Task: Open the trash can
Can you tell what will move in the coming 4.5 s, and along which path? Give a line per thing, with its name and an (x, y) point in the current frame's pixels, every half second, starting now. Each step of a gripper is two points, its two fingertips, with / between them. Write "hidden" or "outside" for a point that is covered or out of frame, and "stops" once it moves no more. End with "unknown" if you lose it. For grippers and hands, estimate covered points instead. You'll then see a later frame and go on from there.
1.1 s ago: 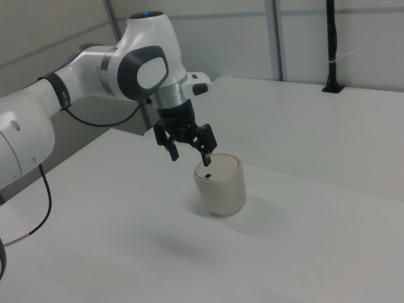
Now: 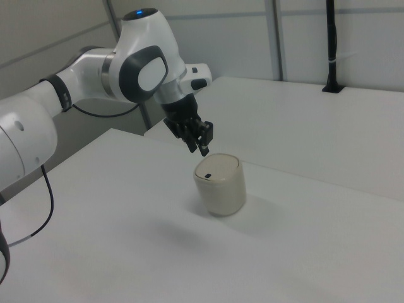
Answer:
beige trash can lid: (217, 167) (217, 167) (217, 167) (217, 167) (217, 167) (217, 167) (222, 146) stops
gripper: (207, 154)/(195, 151) (202, 158)/(202, 158) (207, 167)/(207, 167) (210, 174)/(210, 174) (210, 178)/(210, 178) (210, 176)/(210, 176) (203, 150)/(193, 147) (198, 158)/(174, 151) (198, 159)/(172, 152) (198, 161)/(172, 155)

